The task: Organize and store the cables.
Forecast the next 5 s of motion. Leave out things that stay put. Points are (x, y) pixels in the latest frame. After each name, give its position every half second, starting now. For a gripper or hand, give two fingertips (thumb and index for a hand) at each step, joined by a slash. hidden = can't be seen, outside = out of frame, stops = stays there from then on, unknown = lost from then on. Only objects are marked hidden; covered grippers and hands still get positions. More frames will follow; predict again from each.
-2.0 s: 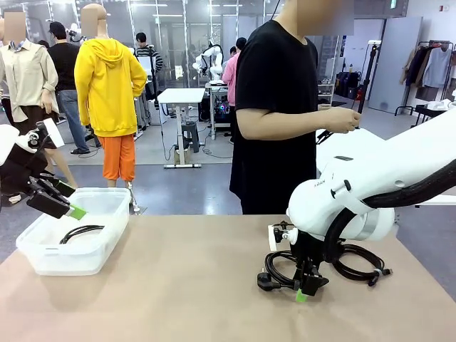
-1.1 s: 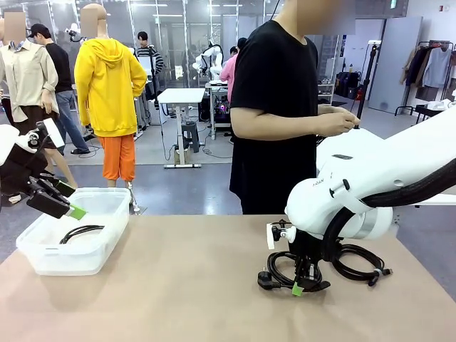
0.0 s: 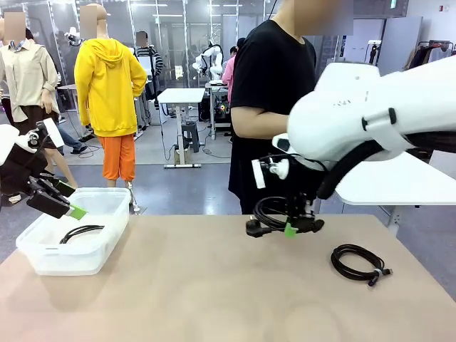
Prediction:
coiled black power cord: (283, 217) (224, 229) (196, 247) (191, 266) (192, 273) stops
coiled black data cable: hidden hidden hidden hidden hidden hidden hidden (333, 127) (331, 137) (323, 143) (306, 153)
hand on the left: outside outside outside outside outside outside outside (357, 121)/(356, 129) (351, 138)/(348, 145) (333, 145)/(330, 151) (311, 151)/(308, 159)
hand on the right: outside outside outside outside outside outside outside (346, 117)/(352, 125) (346, 134)/(353, 142) (342, 142)/(346, 150) (329, 151)/(328, 159)
robot's left gripper: (81, 215)/(73, 194) (81, 215)/(73, 194) (81, 215)/(73, 194) (81, 215)/(73, 194) (81, 215)/(73, 194) (91, 217)/(84, 192) (129, 227)/(125, 199) (159, 246)/(158, 216) (174, 271)/(177, 240) (176, 279)/(180, 249) (177, 279)/(181, 249)
robot's right gripper: (286, 231)/(288, 236) (225, 239)/(226, 244) (192, 258)/(192, 262) (189, 272)/(188, 285) (192, 261)/(189, 283) (209, 235)/(204, 257) (280, 213)/(278, 234) (360, 204)/(360, 227) (443, 210)/(452, 233) outside outside

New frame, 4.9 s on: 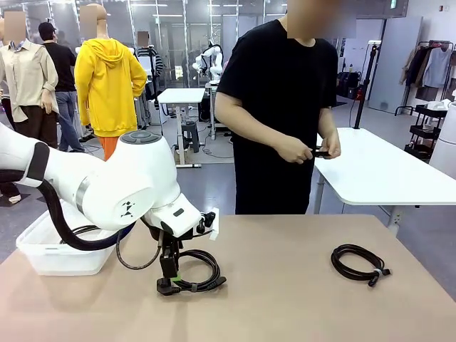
coiled black power cord: (192, 273) (192, 273) (192, 273) (192, 273) (192, 273) (194, 266) (193, 237) (190, 229) (184, 225) (149, 213) (74, 194)
coiled black data cable: (306, 152) (308, 157) (296, 201) (288, 262) (284, 263) stops
hand on the left: (312, 151)/(309, 158) (307, 153)/(306, 163) (294, 182)/(289, 191) (283, 238)/(279, 248) (278, 235)/(277, 244) (275, 192)/(271, 199) outside (229, 197)/(226, 206) outside outside (158, 199)/(156, 206)
hand on the right: (328, 150)/(327, 157) (330, 156)/(331, 165) (325, 187)/(326, 194) (312, 194)/(312, 201) (297, 196)/(297, 202) (294, 208)/(298, 213) (295, 205)/(297, 210) (298, 204)/(299, 210) (293, 206)/(295, 212) (275, 208)/(278, 213) (244, 205)/(247, 211)
robot's left gripper: (177, 279)/(181, 249) (177, 283)/(181, 253) (191, 294)/(194, 266) (199, 299)/(201, 274) (194, 297)/(196, 281) (198, 292)/(198, 287) (198, 257)/(198, 252) (189, 246)/(190, 240) (188, 247)/(189, 241) (149, 223)/(151, 217) (50, 206)/(54, 201)

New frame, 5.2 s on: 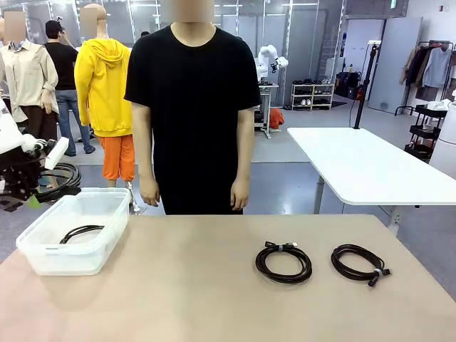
coiled black power cord: (44, 186) (46, 187) (64, 196) (77, 216) (78, 234) stops
hand on the left: (158, 199)/(156, 206) (172, 202)/(171, 208) stops
hand on the right: (232, 204)/(234, 210) (242, 208)/(244, 213) (252, 208)/(255, 212) (249, 208)/(252, 213) (251, 207)/(253, 212) (249, 208)/(251, 212) stops
robot's left gripper: (36, 207)/(40, 202) (37, 208)/(41, 203) (57, 215)/(60, 210) (71, 232)/(74, 228) (71, 240)/(79, 229) (66, 235)/(81, 217) (65, 233)/(80, 214) (65, 233)/(81, 214) (65, 233)/(81, 214) (65, 225)/(79, 206) (66, 196)/(66, 179)

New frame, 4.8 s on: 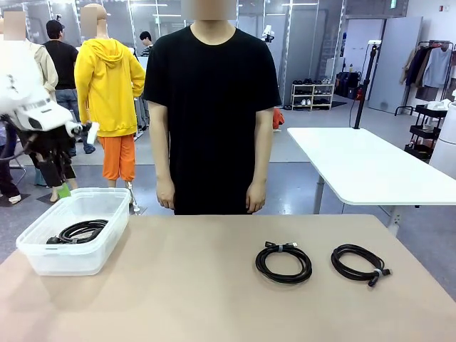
robot's left gripper: (65, 198)/(73, 180) (71, 208)/(65, 190) (61, 220)/(56, 199) stops
robot's right gripper: outside outside outside outside outside (455, 226)/outside (328, 201)/(335, 228) (303, 215)/(309, 239) (301, 215)/(307, 239) (295, 219)/(299, 242) (287, 223)/(290, 244)

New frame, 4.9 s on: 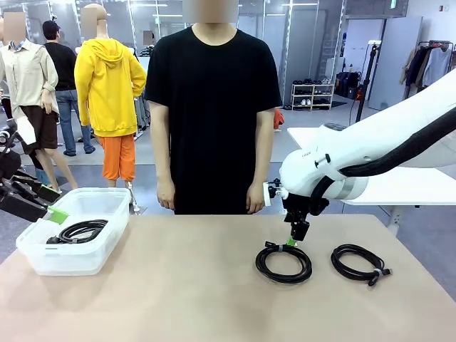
coiled black data cable: (284, 263) (284, 263) (284, 263) (284, 263) (283, 252) (262, 245) (210, 256) (197, 265) (194, 272) stops
robot's left gripper: (63, 220)/(57, 199) (63, 220)/(57, 199) (63, 220)/(57, 199) (63, 220)/(57, 199) (63, 220)/(58, 199) (63, 220)/(57, 199) (63, 220)/(58, 199) (63, 220)/(58, 199) (63, 220)/(58, 199) (63, 220)/(57, 199) (97, 215)/(94, 193)
robot's right gripper: (288, 222)/(290, 243) (284, 228)/(286, 248) (280, 242)/(282, 256) (281, 247)/(282, 254) (280, 238)/(281, 241) (273, 219)/(274, 222) (215, 233)/(215, 236) (197, 250)/(196, 255) (197, 242)/(193, 259) (224, 217)/(219, 237) (294, 196)/(286, 216)

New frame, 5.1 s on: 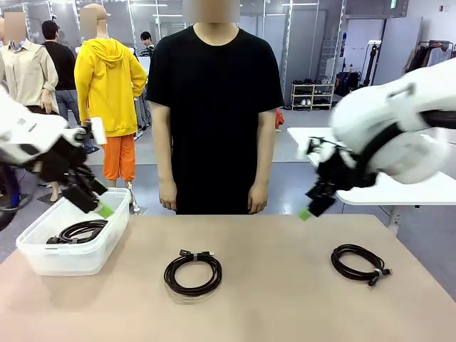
coiled black data cable: (193, 274) (193, 274) (193, 274) (193, 274) (193, 274) (193, 274) (193, 274) (193, 273) (193, 265) (192, 249) (190, 237)
robot's left gripper: (109, 215)/(105, 193) (162, 238)/(161, 213) (183, 254)/(184, 228) (188, 256)/(187, 231) (190, 258)/(190, 233) (198, 263)/(197, 240) (197, 264)/(196, 249) (197, 260)/(196, 254) (200, 255)/(200, 252) (197, 224)/(197, 221) (194, 220)/(194, 217)
robot's right gripper: (309, 198)/(301, 217) (382, 225)/(372, 242) (429, 240)/(430, 266) (430, 245)/(435, 274) stops

